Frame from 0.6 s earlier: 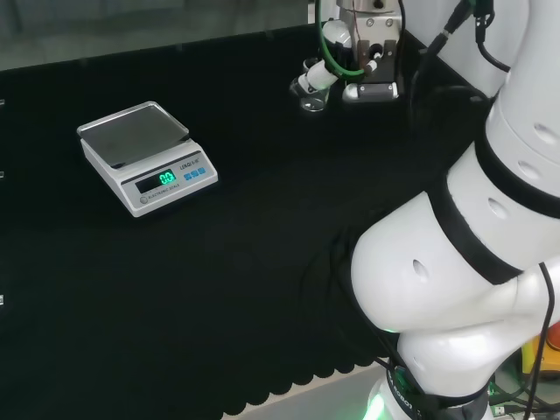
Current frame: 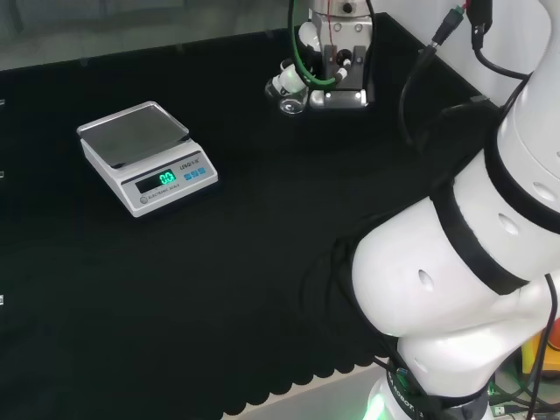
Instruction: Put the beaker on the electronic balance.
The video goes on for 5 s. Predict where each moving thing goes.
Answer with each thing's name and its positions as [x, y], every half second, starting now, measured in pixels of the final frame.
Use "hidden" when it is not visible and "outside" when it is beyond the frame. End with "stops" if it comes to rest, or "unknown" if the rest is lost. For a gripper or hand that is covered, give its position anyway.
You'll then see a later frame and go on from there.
clear glass beaker: [292, 87] [245, 77] [199, 67] [160, 72] [121, 77] [117, 92] [126, 106] [134, 121] [138, 126] stops
robot's hand: [286, 87] [253, 78] [190, 68] [149, 65] [110, 77] [111, 96] [128, 119] [129, 123] [130, 124] [131, 127] [129, 108]

